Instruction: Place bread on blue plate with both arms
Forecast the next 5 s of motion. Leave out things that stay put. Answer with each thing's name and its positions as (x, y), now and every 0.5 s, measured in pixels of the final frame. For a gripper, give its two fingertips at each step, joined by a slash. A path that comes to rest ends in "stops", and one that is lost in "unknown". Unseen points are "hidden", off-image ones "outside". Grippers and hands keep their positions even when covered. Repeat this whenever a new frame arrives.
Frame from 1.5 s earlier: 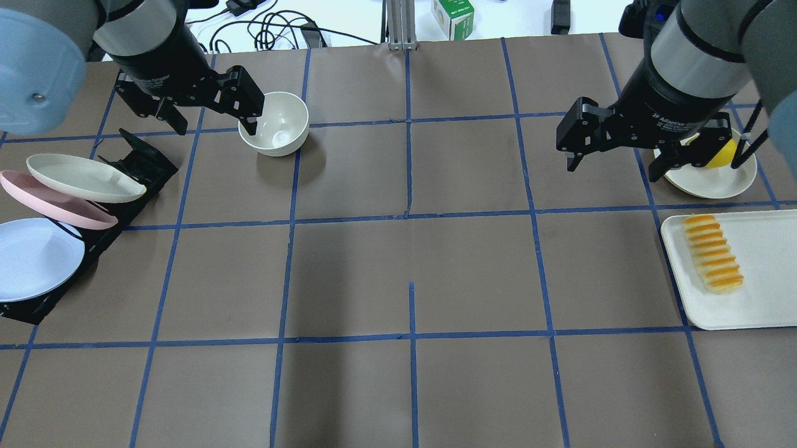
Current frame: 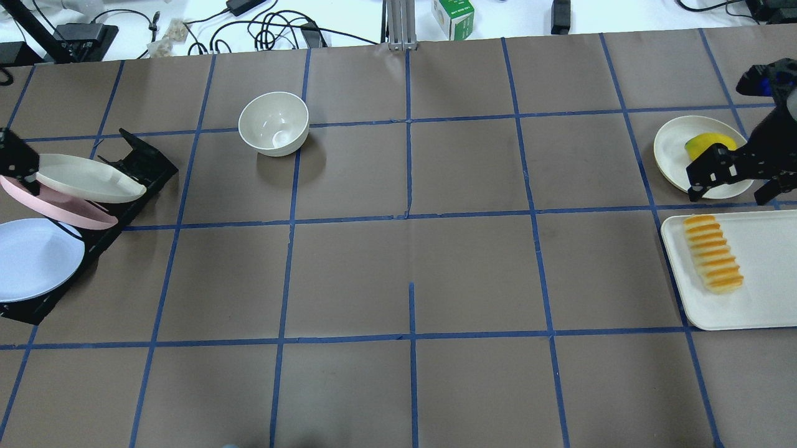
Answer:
ridged yellow bread: (714, 253) (714, 253) (714, 253) (715, 253) (722, 251) (734, 234) (744, 197) (713, 173) (680, 165) (647, 160) (615, 156)
blue plate: (27, 259) (27, 259) (27, 259) (27, 259) (26, 259) (22, 259) (18, 258) (9, 257) (34, 254) (66, 252) (107, 248)
robot's left gripper: outside/(36, 189) outside outside outside outside outside outside outside outside outside (43, 257)/(43, 257)
robot's right gripper: (690, 196)/(753, 200) (714, 226)/(769, 226) (698, 243)/(748, 242) (688, 248)/(736, 248) (699, 255)/(719, 255) (727, 231)/(736, 231) (731, 193)/(738, 193) (700, 170)/(708, 171) (649, 155)/(656, 156) (621, 151)/(629, 152) (603, 153)/(611, 154)

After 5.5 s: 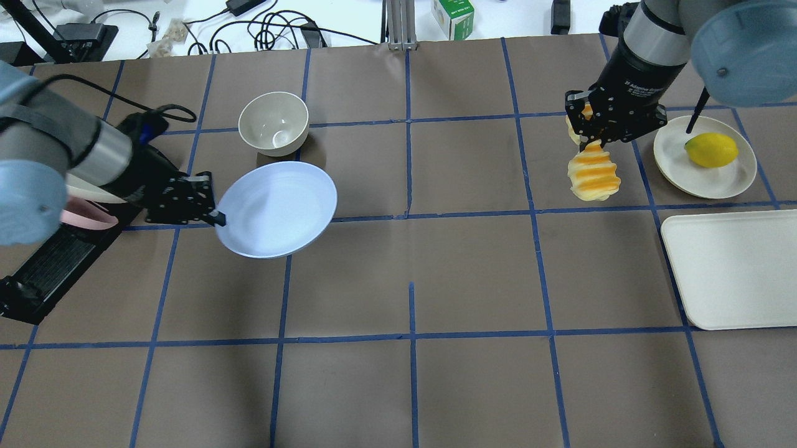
ridged yellow bread: (592, 156) (588, 156) (565, 156) (512, 173) (453, 196) (409, 215) (400, 227) (395, 230) stops
blue plate: (276, 209) (370, 211) (403, 226) stops
robot's left gripper: (225, 222)/(225, 222) (323, 224)/(323, 224) (359, 238)/(359, 238) (340, 223)/(364, 213) (251, 188)/(304, 180) (194, 173)/(256, 173) (189, 131)/(254, 131) (190, 130)/(255, 131) (193, 148)/(258, 149) stops
robot's right gripper: (582, 152)/(590, 154) (579, 153)/(586, 154) (562, 152)/(569, 154) (492, 162)/(499, 162) (431, 188)/(437, 189) (405, 211)/(410, 212) (399, 222)/(406, 223) (385, 222)/(424, 228) (390, 203)/(437, 211) (451, 167)/(503, 178) (544, 146)/(605, 157)

